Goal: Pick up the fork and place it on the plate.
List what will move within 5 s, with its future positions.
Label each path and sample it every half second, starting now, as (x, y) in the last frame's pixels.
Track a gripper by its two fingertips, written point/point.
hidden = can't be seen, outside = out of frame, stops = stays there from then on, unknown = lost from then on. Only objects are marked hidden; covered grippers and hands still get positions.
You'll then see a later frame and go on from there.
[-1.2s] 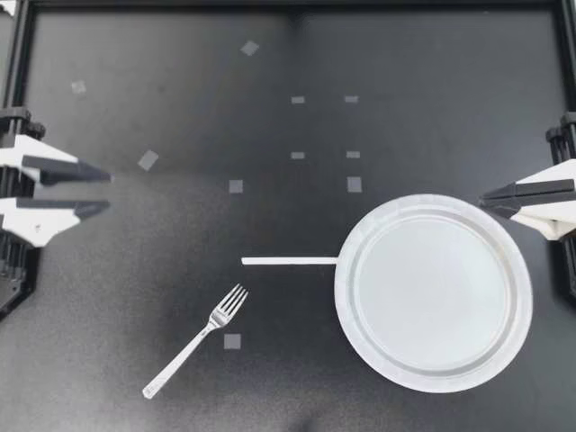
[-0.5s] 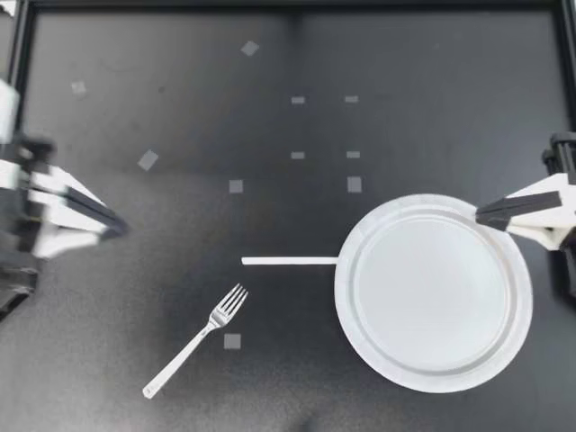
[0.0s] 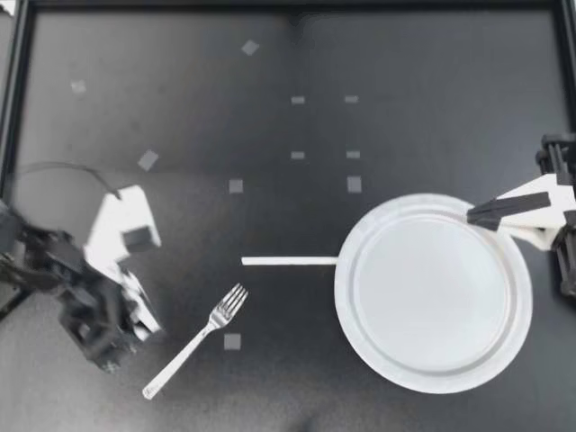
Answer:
silver fork: (197, 340) (197, 340) (197, 340) (197, 340) (197, 340) (204, 340) (273, 291) (378, 201) (386, 167) (353, 153) (361, 141)
robot's left gripper: (160, 329)/(161, 334) (168, 347)/(182, 383) (186, 319)/(203, 353) (198, 314)/(217, 347) (195, 321)/(214, 354) (206, 334)/(210, 341) (277, 292)/(277, 295) (395, 185)/(395, 188) (384, 170)/(384, 173) (338, 136)/(337, 135) (363, 127)/(362, 126)
robot's right gripper: (477, 214)/(477, 214) (474, 214)/(474, 214) (475, 213)/(475, 213) (476, 214)/(476, 213) (480, 213)/(480, 212) (484, 211)/(484, 211) (478, 212)/(478, 211) (449, 232)/(445, 177) (427, 233)/(421, 189) (429, 244)/(421, 200) (382, 241)/(384, 222)

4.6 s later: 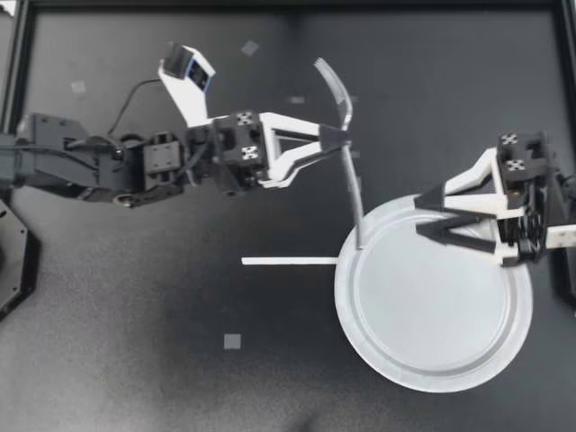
silver fork: (347, 151) (364, 139) (363, 141) (360, 142) (353, 140) (380, 98) (407, 126) (406, 170) (391, 196) (386, 200) (399, 189)
robot's left gripper: (344, 141)/(344, 140) (362, 126)/(362, 125) (360, 131)/(360, 130) (357, 137)/(357, 136) (361, 147)/(352, 141) (313, 185)/(323, 223) (267, 202)/(274, 250) (268, 204)/(274, 255) (259, 207)/(263, 258) (258, 214)/(259, 265) (266, 231)/(258, 282)
robot's right gripper: (424, 230)/(420, 192) (379, 239)/(382, 221) (377, 232)/(382, 216) (370, 228)/(371, 224) (369, 222)/(370, 216) (386, 180)/(388, 171) (415, 134)/(418, 120) (411, 138)/(414, 129) (385, 161)/(390, 154) (377, 154)/(381, 148) (382, 139)/(387, 135)

